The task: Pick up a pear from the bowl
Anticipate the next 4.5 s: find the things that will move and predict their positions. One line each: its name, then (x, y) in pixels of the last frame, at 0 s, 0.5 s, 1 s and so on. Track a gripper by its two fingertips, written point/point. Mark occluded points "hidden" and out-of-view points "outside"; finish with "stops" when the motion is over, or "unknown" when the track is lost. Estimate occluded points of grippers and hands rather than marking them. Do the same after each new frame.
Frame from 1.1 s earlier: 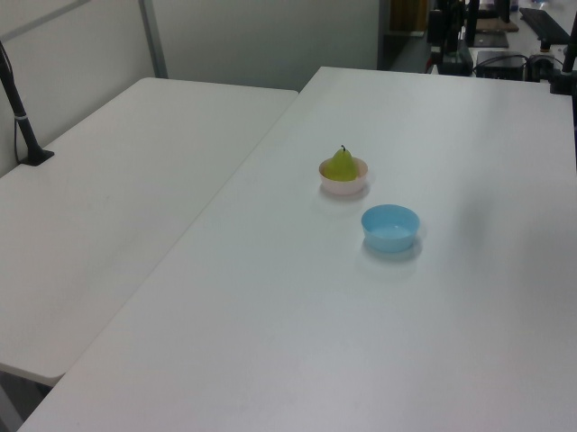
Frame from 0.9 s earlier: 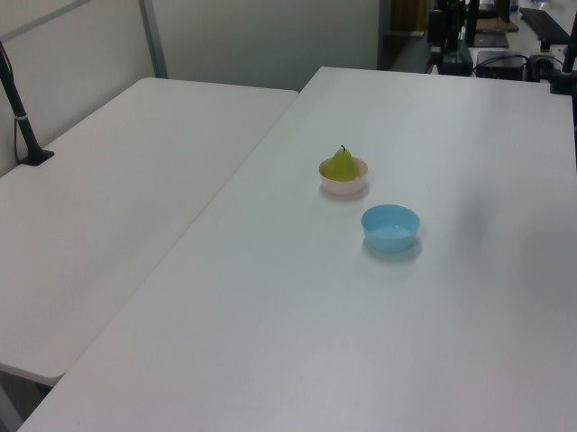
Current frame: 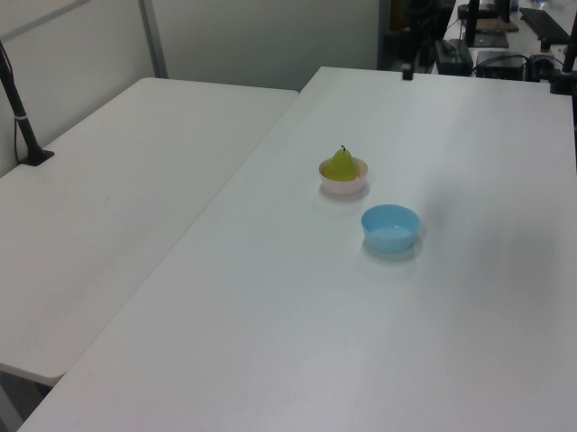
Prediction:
green pear: (341, 167) (341, 167) (341, 167) (342, 168) (339, 166) (354, 133) (404, 142) (421, 158) stops
gripper: (425, 67)/(410, 80) (364, 119)/(348, 136) (350, 148)/(334, 167) (344, 162)/(332, 179) (340, 162)/(331, 175) (354, 127)/(346, 139) (409, 132)/(405, 143) (418, 152)/(416, 164) (417, 135)/(414, 153) (440, 73)/(430, 87)

